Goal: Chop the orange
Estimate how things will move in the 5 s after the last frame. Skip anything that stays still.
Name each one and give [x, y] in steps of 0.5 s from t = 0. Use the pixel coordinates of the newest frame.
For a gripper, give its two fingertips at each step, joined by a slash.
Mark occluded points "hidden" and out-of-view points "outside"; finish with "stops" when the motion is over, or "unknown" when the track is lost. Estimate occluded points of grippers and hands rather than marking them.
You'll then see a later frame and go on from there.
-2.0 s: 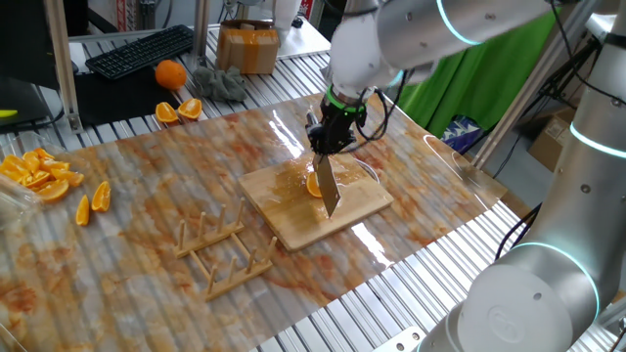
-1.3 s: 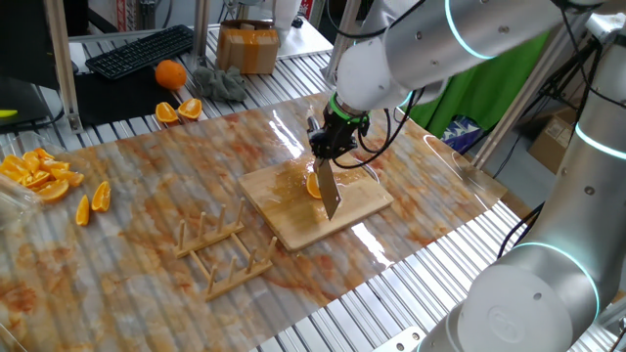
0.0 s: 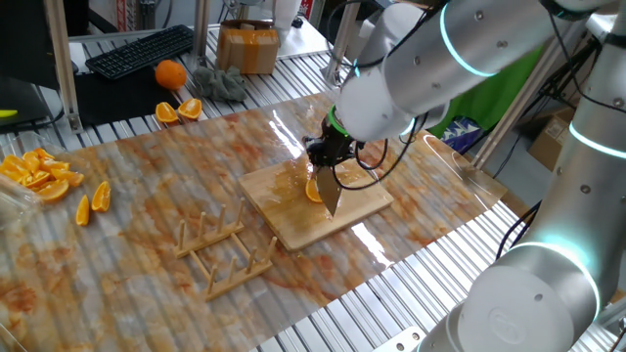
steel cleaver: [326, 180] [328, 178] [330, 177] [330, 178] [330, 178] [331, 180] [333, 186] [332, 190] [328, 193] [323, 196] [321, 198]
gripper: [315, 170]/[316, 170] [319, 167]/[319, 167] [316, 167]/[316, 167] [318, 166]/[318, 166] [319, 165]/[319, 165] [321, 169]/[321, 169] [322, 175]/[323, 175] [322, 179]/[322, 179] [315, 185]/[316, 185] [315, 186]/[315, 186] [313, 190]/[314, 190]

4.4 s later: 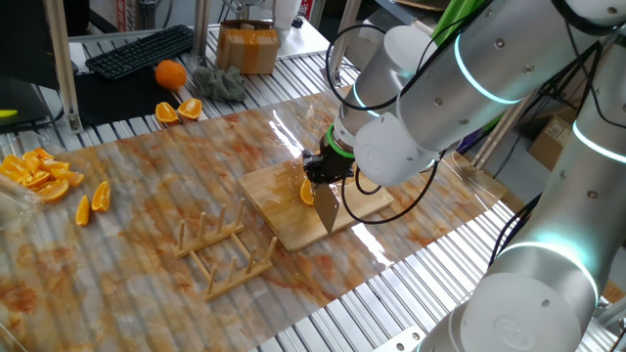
steel cleaver: [324, 196] [322, 197] [319, 199] [317, 201] [315, 203] [313, 201] [310, 194] [307, 188] [305, 181] [302, 174] [299, 168]
orange wedge: [312, 192] [311, 191] [310, 190] [309, 190] [308, 189] [307, 188] [305, 187] [303, 186] [301, 185] stops
gripper: [312, 186]/[313, 186] [316, 189]/[316, 189] [311, 190]/[312, 190] [311, 192]/[311, 192] [308, 189]/[308, 189] [308, 182]/[308, 182] [300, 179]/[301, 179] [300, 176]/[300, 176] [297, 168]/[297, 168] [293, 159]/[294, 159] [288, 150]/[288, 150]

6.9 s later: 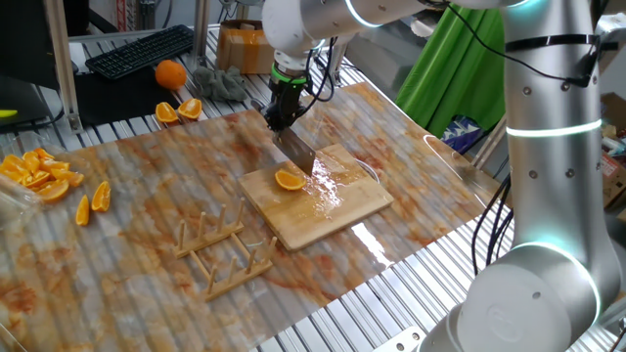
steel cleaver: [289, 143] [290, 144] [291, 146] [305, 167] [309, 173] [311, 173] [312, 171] [311, 168] [301, 165] [291, 171] [286, 175]
gripper: [275, 137]/[275, 137] [275, 137]/[275, 137] [287, 149]/[287, 149] [300, 161]/[300, 161] [301, 162]/[301, 162] [302, 161]/[302, 161] [300, 160]/[301, 159] [293, 158]/[293, 158] [281, 157]/[282, 157] [274, 163]/[275, 163] [271, 167]/[271, 167]

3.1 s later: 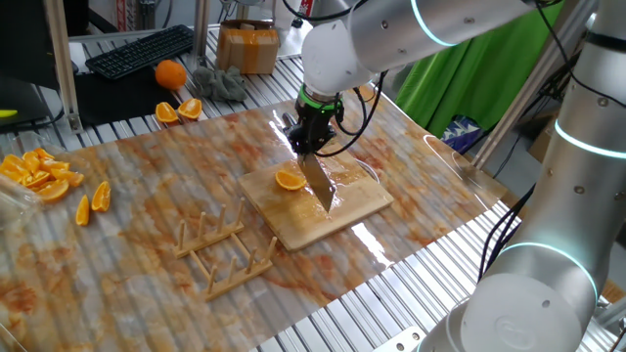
steel cleaver: [312, 170] [310, 168] [298, 164] [290, 172] [286, 176] [287, 174] [289, 171] [291, 168] [295, 165] [299, 161] [301, 159]
gripper: [300, 160]/[301, 159] [293, 158]/[293, 158] [281, 157]/[282, 157] [274, 163]/[275, 163] [271, 167]/[271, 167] [272, 165]/[273, 165] [276, 161]/[276, 161] [277, 159]/[277, 159] [281, 151]/[281, 151] [286, 149]/[287, 149] [287, 151]/[287, 151]

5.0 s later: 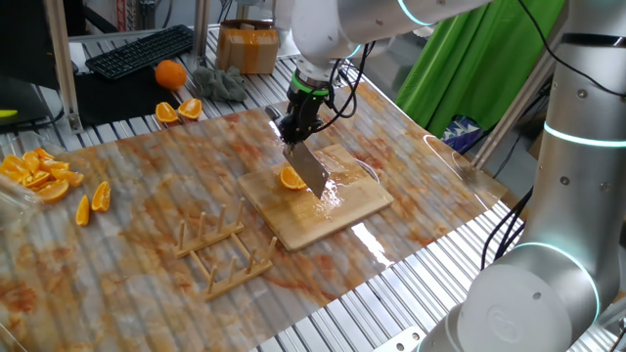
steel cleaver: [301, 159] [301, 163] [300, 168] [300, 172] [300, 175] [301, 175] [303, 177] [303, 175] [300, 169] [298, 164] [296, 158]
gripper: [287, 151]/[287, 151] [286, 154]/[286, 154] [285, 157]/[286, 157] [284, 163]/[284, 163] [285, 166]/[285, 166] [285, 166]/[285, 166] [287, 167]/[287, 167] [288, 170]/[289, 170] [287, 167]/[287, 167] [283, 161]/[284, 161] [279, 152]/[280, 152]

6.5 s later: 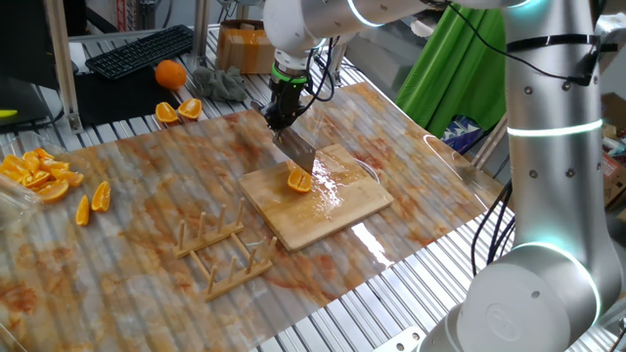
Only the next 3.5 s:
steel cleaver: [289, 142] [289, 142] [296, 158] [303, 172] [301, 174] [299, 177] [300, 182] [300, 183]
orange wedge: [300, 181] [300, 181] [295, 196] stops
gripper: [275, 137]/[275, 137] [274, 137]/[275, 137] [283, 155]/[283, 155] [288, 163]/[289, 163] [288, 160]/[288, 160] [287, 164]/[288, 164] [291, 173]/[292, 173] [292, 172]/[292, 172]

